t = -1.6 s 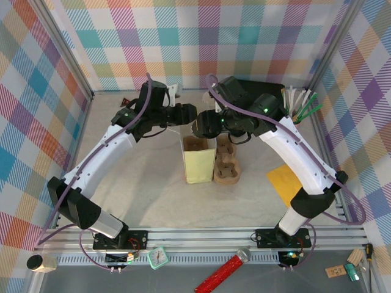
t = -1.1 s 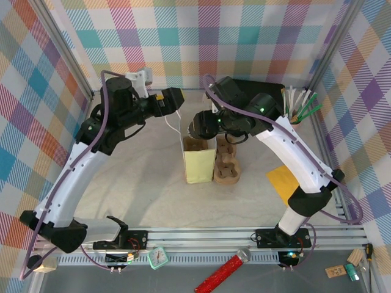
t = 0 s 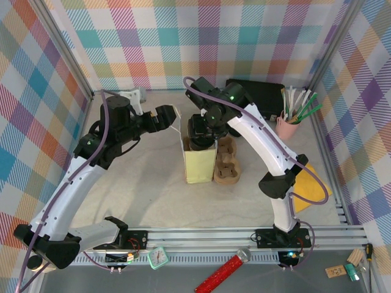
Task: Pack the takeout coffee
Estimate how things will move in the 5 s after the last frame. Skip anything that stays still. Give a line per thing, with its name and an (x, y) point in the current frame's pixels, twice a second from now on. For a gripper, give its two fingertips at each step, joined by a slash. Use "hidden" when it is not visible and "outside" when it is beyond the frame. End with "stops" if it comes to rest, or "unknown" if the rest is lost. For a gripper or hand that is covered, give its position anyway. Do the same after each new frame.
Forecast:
coffee cup with black lid: (200, 140) (199, 141) (198, 141) (197, 144) (197, 145) (198, 148) (198, 149) stops
robot's left gripper: (152, 115)/(173, 110) (145, 120)/(165, 114) (167, 117)/(167, 117) (174, 120)/(174, 119) (173, 120)/(173, 120) (171, 120)/(171, 119) (172, 123)/(172, 123) (176, 125)/(176, 125) stops
robot's right gripper: (195, 134)/(212, 133) (192, 133)/(209, 133) (191, 135)/(207, 134) (190, 139)/(206, 138) (190, 139)/(206, 138) (190, 145)/(206, 143) (191, 147)/(206, 145) (191, 144)/(207, 143) (189, 146)/(205, 144) (190, 147)/(205, 145) (190, 150)/(205, 147)

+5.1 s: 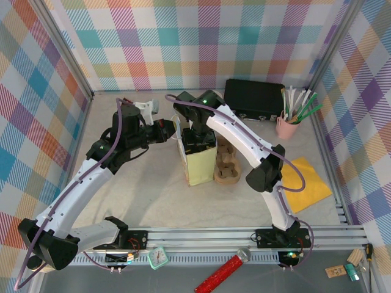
robot's right gripper: (190, 149)/(205, 147) (193, 153)/(208, 151) (196, 157)/(211, 155) (197, 159)/(212, 156) (197, 159)/(212, 157) (197, 159)/(212, 157) (195, 155)/(210, 153) (196, 154)/(211, 152) (195, 153)/(210, 151) (195, 153)/(210, 151) (195, 150)/(210, 148)

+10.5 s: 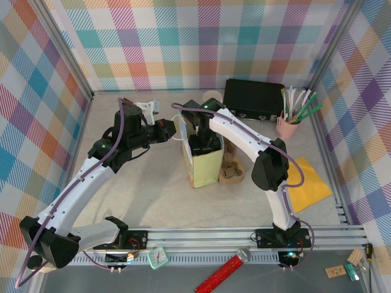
robot's right gripper: (196, 157)/(210, 155) (196, 157)/(210, 155) (196, 156)/(210, 154) (196, 156)/(210, 154) (196, 156)/(210, 154) (195, 156)/(210, 154) (195, 156)/(211, 154) (193, 154)/(211, 152) (192, 150)/(211, 148) (192, 148)/(211, 147) (194, 140)/(214, 139)

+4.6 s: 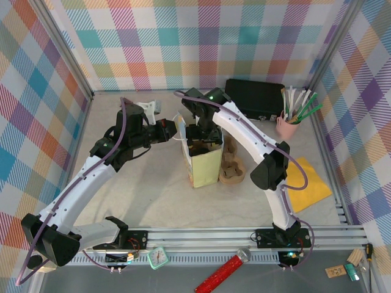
brown wrapped straw: (285, 107) (285, 107) (285, 107) (285, 107) hidden hidden (285, 109) (286, 110) (288, 111) (289, 112) (295, 106)
robot's left gripper: (177, 126)/(177, 126) (175, 128)/(176, 128) (174, 128)/(174, 128) (166, 125)/(178, 123) (155, 112)/(175, 109) (158, 104)/(180, 100) (157, 105)/(180, 102) stops
robot's right gripper: (192, 147)/(211, 145) (194, 138)/(214, 137) (192, 131)/(212, 130) (201, 118)/(222, 118) (243, 112)/(268, 118) (288, 118)/(302, 125) (292, 120)/(301, 125) (292, 117)/(300, 121) (294, 122)/(297, 123) (299, 118)/(301, 119) (305, 109)/(307, 110)

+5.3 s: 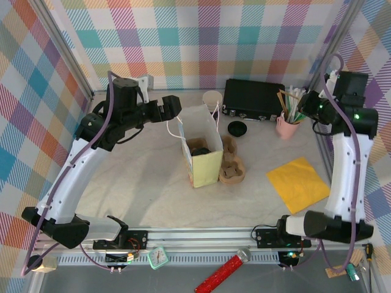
brown wrapped straw: (296, 98) (241, 96) (226, 110) (212, 124) (200, 133) (200, 123) (200, 124) (200, 123) (201, 121) (198, 117) (200, 123)
robot's left gripper: (156, 107)/(178, 104) (137, 111)/(160, 103) (131, 116)/(154, 108) stops
robot's right gripper: (301, 103)/(303, 104) (257, 104)/(259, 104) (225, 127)/(228, 127) (197, 130)/(205, 127) (198, 124)/(211, 120) (203, 113)/(213, 110) (204, 101)/(213, 100) (202, 100)/(206, 100) (204, 95)/(204, 95) (198, 96)/(199, 96) (193, 93)/(196, 92)

